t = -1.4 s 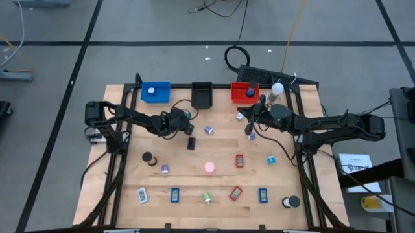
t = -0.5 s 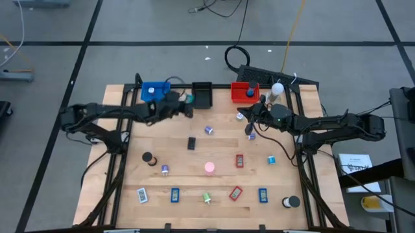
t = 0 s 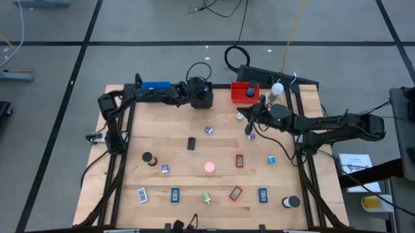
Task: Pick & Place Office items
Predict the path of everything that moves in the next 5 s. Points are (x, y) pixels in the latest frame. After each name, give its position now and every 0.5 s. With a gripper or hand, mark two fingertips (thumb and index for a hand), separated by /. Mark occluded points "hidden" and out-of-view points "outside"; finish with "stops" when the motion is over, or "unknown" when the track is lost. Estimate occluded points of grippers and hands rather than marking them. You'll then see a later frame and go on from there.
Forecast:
robot's left gripper: (201, 93)/(206, 94) (197, 93)/(203, 94) (196, 92)/(202, 93) (198, 88)/(204, 90) (200, 106)/(200, 106) (201, 113)/(201, 113) (203, 106)/(203, 106) (204, 108)/(204, 109) (203, 110)/(203, 110) (197, 128)/(197, 128) (188, 125)/(188, 126)

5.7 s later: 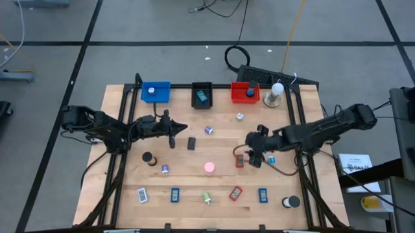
red eraser: (239, 161) hidden hidden (239, 161) (239, 161) hidden hidden hidden (206, 86) (206, 90) (206, 91)
human hand: outside outside outside outside outside outside outside outside (219, 221)/(224, 215) (215, 211)/(220, 205) (215, 211)/(220, 205)
robot's right gripper: (244, 152)/(247, 144) (242, 165)/(242, 153) (239, 170)/(241, 154) (239, 169)/(240, 153) (238, 169)/(239, 156) (235, 165)/(235, 153) (222, 135)/(224, 123) (207, 104)/(211, 93) (203, 90)/(206, 80) (203, 95)/(205, 85) (204, 96)/(206, 86)

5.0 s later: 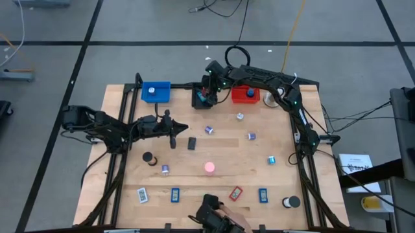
robot's left gripper: (188, 126)/(188, 127) (188, 126)/(188, 127) (188, 126)/(188, 127) (188, 126)/(188, 127) (188, 126)/(188, 127) (188, 127)/(188, 128) (192, 128)/(193, 129) (198, 133)/(198, 134) (204, 133)/(204, 134) (207, 125)/(208, 131) (208, 122)/(207, 134)
robot's right gripper: (204, 96)/(206, 86) (203, 97)/(205, 87) (203, 97)/(206, 87) (203, 96)/(206, 87) (201, 96)/(204, 85) (207, 97)/(208, 94) (228, 112)/(228, 112) (238, 113)/(238, 112) (240, 111)/(241, 110) stops

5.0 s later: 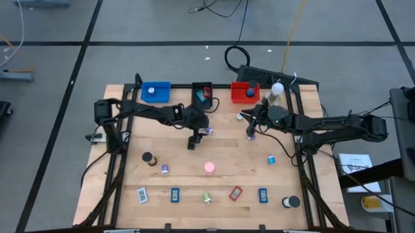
small purple and white bottle: (209, 130) (209, 131) (212, 134) (213, 140) (214, 142) (214, 142) (214, 140) hidden hidden hidden hidden
robot's left gripper: (208, 122)/(207, 134) (212, 128)/(211, 137) (214, 131)/(213, 136) (216, 140)/(214, 144) (216, 143)/(214, 147) (216, 143)/(214, 147) (213, 133)/(210, 142) (195, 128)/(195, 134) (188, 124)/(188, 125) stops
robot's right gripper: (240, 113)/(241, 110) (239, 113)/(241, 111) (239, 114)/(240, 112) (228, 139)/(228, 129) (215, 147)/(213, 136) (211, 146)/(209, 141) (211, 144)/(210, 139) (209, 125)/(210, 120) (206, 122)/(207, 118) (205, 126)/(207, 121) (205, 127)/(206, 121)

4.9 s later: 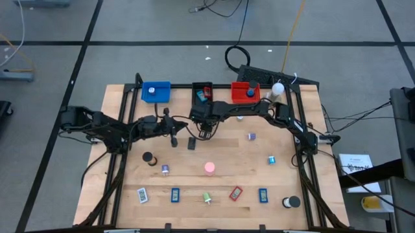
robot's left gripper: (188, 124)/(188, 124) (188, 124)/(188, 125) (188, 126)/(188, 127) (194, 127)/(194, 128) (199, 127)/(203, 132) (207, 120)/(215, 131) (203, 114)/(213, 123) (204, 116)/(214, 125) (206, 118)/(211, 123) (191, 106)/(195, 110) (164, 90)/(169, 92)
robot's right gripper: (205, 126)/(206, 121) (203, 126)/(205, 118) (213, 117)/(213, 115) (231, 114)/(231, 114) (239, 112)/(239, 112) stops

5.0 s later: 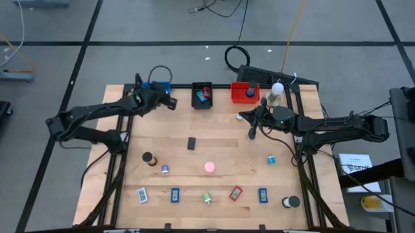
robot's left gripper: (164, 90)/(169, 92) (157, 88)/(162, 89) (153, 89)/(158, 90) (158, 86)/(162, 86) (159, 88)/(163, 88) (159, 88)/(164, 89) (159, 88)/(165, 89) (157, 86)/(164, 88) (161, 82)/(164, 83) (170, 94)/(171, 94) (185, 121)/(185, 121)

